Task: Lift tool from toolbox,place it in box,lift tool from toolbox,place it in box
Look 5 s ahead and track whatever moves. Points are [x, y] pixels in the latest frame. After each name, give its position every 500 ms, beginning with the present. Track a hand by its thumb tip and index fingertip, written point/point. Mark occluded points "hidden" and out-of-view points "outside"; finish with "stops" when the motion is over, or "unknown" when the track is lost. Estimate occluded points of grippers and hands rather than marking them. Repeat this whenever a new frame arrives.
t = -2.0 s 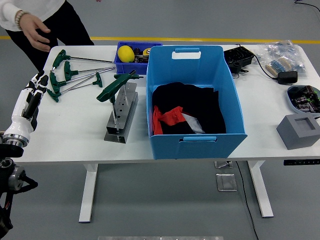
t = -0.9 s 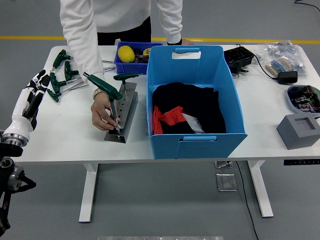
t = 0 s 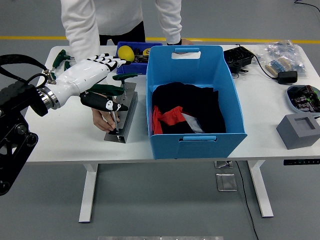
large green T-handle hex key: [106, 99] [108, 99] [108, 99] [108, 99] [108, 98] [109, 99] [109, 98] [109, 91] [111, 82] [113, 73] [121, 58]
white and black robot hand: [127, 109]/[130, 62] [127, 105]/[124, 70] [126, 105]/[120, 80] [124, 105]/[114, 85] [124, 104]/[109, 85] [124, 106]/[108, 87] [124, 105]/[106, 87] [126, 96]/[107, 77] [127, 85]/[109, 67] [124, 75]/[110, 58] [129, 59]/[117, 40]
human hand on the left: [119, 120]/[115, 127] [119, 121]/[115, 125] [119, 121]/[115, 125] [119, 121]/[115, 125] [119, 121]/[115, 125] [120, 121]/[116, 125] [120, 120]/[115, 125] [117, 113]/[107, 124] [117, 99]/[112, 103] [133, 93]/[124, 95] [131, 94]/[126, 96]

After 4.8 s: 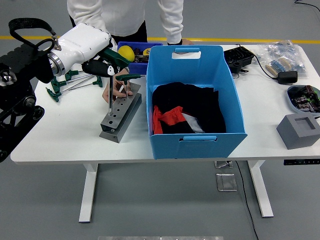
large green T-handle hex key: [113, 68] [134, 41] [176, 64] [207, 83] [190, 87] [187, 100] [195, 133] stops
white and black robot hand: [121, 70]/[110, 53] [141, 43]/[128, 22] [184, 65]/[175, 45] [214, 83]/[209, 64] [198, 84]/[194, 68] [197, 80]/[194, 66] [204, 74]/[203, 56] [195, 76]/[194, 56] [168, 81]/[168, 59] [149, 92]/[150, 69] [144, 96]/[146, 74]
human hand on the right: [176, 49]/[192, 47] [176, 49]/[192, 47] [176, 49]/[192, 47] [176, 49]/[192, 47] [176, 49]/[192, 47] [176, 49]/[192, 47] [184, 46]/[197, 45] [211, 37]/[217, 41] [193, 49]/[209, 47] stops

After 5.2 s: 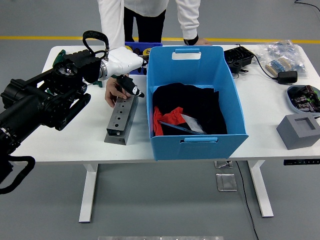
small green T-handle hex key: [122, 82] [123, 83] [124, 83] [123, 84] [121, 85] [120, 86] [119, 86] [118, 86] [118, 83] [119, 73] [126, 61]
perforated metal tool stand: [122, 115] [122, 116] [122, 116] [122, 116] [120, 117] [119, 118] stops
white and black robot hand: [144, 96]/[145, 74] [137, 98]/[135, 78] [133, 102]/[127, 82] [131, 104]/[125, 84] [132, 106]/[124, 86] [134, 105]/[124, 86] [133, 104]/[122, 85] [133, 103]/[122, 85] [126, 102]/[122, 82] [124, 90]/[125, 71] [134, 76]/[132, 60]
human hand on the left: [130, 95]/[126, 98] [130, 97]/[127, 99] [130, 97]/[126, 100] [130, 97]/[124, 101] [127, 97]/[118, 104] [125, 97]/[119, 103] [122, 95]/[113, 103] [74, 37]/[70, 43] outside outside outside

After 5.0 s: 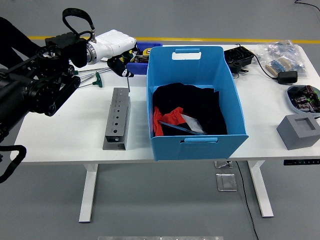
small green T-handle hex key: [126, 61] [156, 44] [191, 80] [185, 100] [182, 134] hidden hidden hidden hidden hidden hidden
white and black robot hand: [134, 76]/[132, 60] [166, 58]/[161, 40] [195, 94]/[198, 76] [185, 109]/[194, 88] [191, 101]/[201, 70] [180, 46]/[176, 7] [116, 32]/[100, 12] [74, 59]/[70, 44] [61, 77]/[58, 66] [56, 75]/[54, 64] [49, 71]/[47, 62]

